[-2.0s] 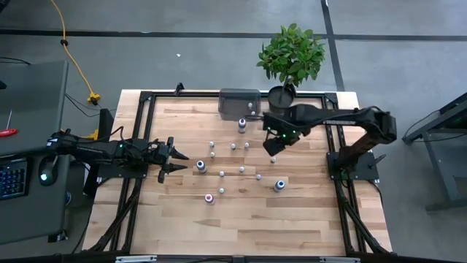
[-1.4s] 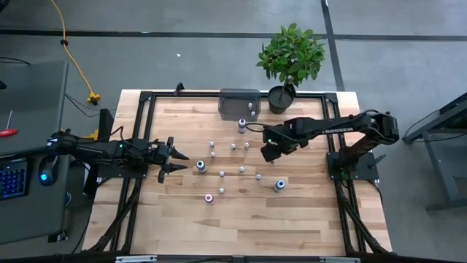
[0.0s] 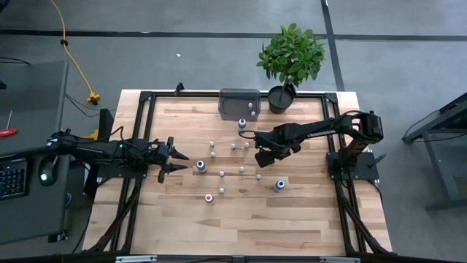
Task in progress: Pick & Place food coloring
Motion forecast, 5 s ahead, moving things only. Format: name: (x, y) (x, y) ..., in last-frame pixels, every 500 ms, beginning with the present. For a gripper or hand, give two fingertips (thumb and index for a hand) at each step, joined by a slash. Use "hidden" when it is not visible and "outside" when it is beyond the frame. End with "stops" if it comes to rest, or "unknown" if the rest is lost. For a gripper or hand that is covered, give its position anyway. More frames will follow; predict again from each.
human hand: outside outside outside outside outside outside outside outside (228, 262)/(232, 256) (230, 258)/(234, 253) (232, 252)/(238, 247)
robot's right gripper: (270, 161)/(277, 158) (272, 160)/(275, 159) (273, 160)/(275, 159) (272, 160)/(274, 160) (271, 159)/(272, 158) (262, 143)/(263, 142) (247, 124)/(249, 123) (234, 112)/(236, 110) (239, 107)/(240, 106) (247, 108)/(249, 107) (251, 110)/(252, 109)

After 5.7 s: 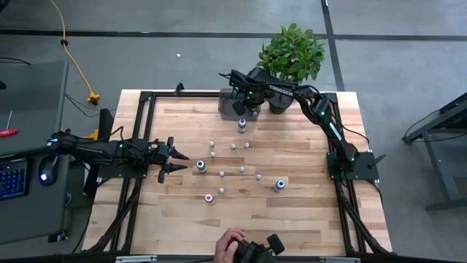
human hand: (235, 243)/(242, 238) (236, 242)/(243, 237) (237, 242)/(244, 237) (237, 243)/(244, 237) (238, 250)/(244, 245) (236, 259)/(242, 254) outside outside outside outside outside
robot's right gripper: (253, 109)/(255, 107) (254, 109)/(256, 108) (254, 110)/(257, 109) (254, 110)/(257, 109) (252, 108)/(255, 106) (238, 110)/(241, 109) (228, 122)/(230, 119) (240, 158)/(241, 155) (261, 177)/(263, 174) (258, 180)/(261, 178) (255, 175)/(261, 171)

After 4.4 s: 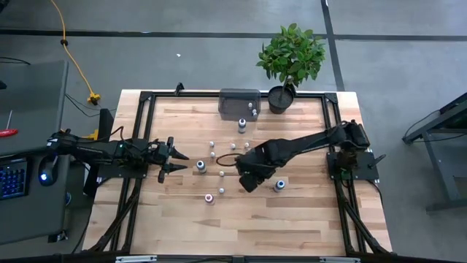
robot's right gripper: (258, 180)/(261, 178) (255, 174)/(260, 171) (256, 177)/(264, 172) (256, 180)/(264, 176) (255, 179)/(263, 175) (256, 178)/(261, 175) (257, 177)/(259, 176) (256, 177)/(258, 176) (253, 167)/(255, 165) (251, 142)/(253, 140) (239, 125)/(241, 123)

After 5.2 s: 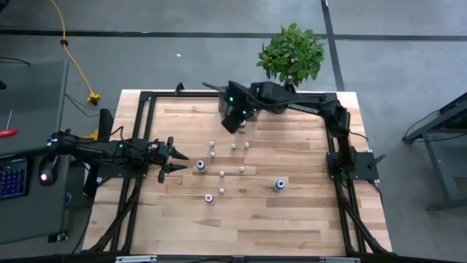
human hand: outside outside (243, 245)/(248, 240) (245, 236)/(250, 231) stops
robot's right gripper: (233, 117)/(234, 115) (239, 96)/(241, 95) (246, 97)/(248, 96) (250, 96)/(253, 95) (251, 99)/(253, 98) (254, 101)/(256, 100) stops

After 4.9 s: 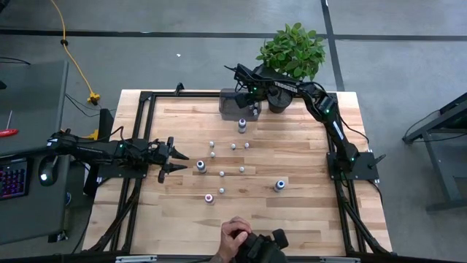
human hand: (245, 234)/(250, 230) (244, 238)/(248, 234) (239, 254)/(243, 249) outside outside outside outside outside outside outside outside
robot's right gripper: (253, 103)/(258, 101) (249, 100)/(254, 98) (234, 101)/(238, 98) (225, 100)/(229, 96) (258, 122)/(262, 116) (268, 156)/(271, 150) (254, 176)/(255, 171) (238, 177)/(238, 171) (227, 183)/(225, 177) (225, 190)/(223, 184) (223, 192)/(221, 186)

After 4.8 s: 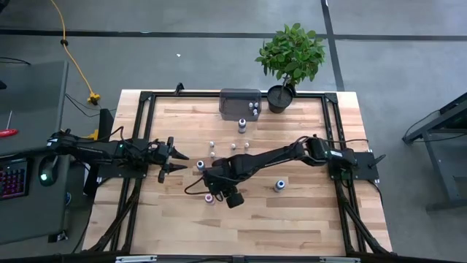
robot's right gripper: (224, 192)/(221, 186) (222, 191)/(220, 185) (222, 192)/(220, 187) (221, 194)/(219, 188) (223, 193)/(220, 187) (222, 193)/(220, 188) (222, 192)/(221, 190) (221, 190)/(220, 188) (224, 174)/(224, 172) (235, 140)/(236, 138) (240, 105)/(241, 104)

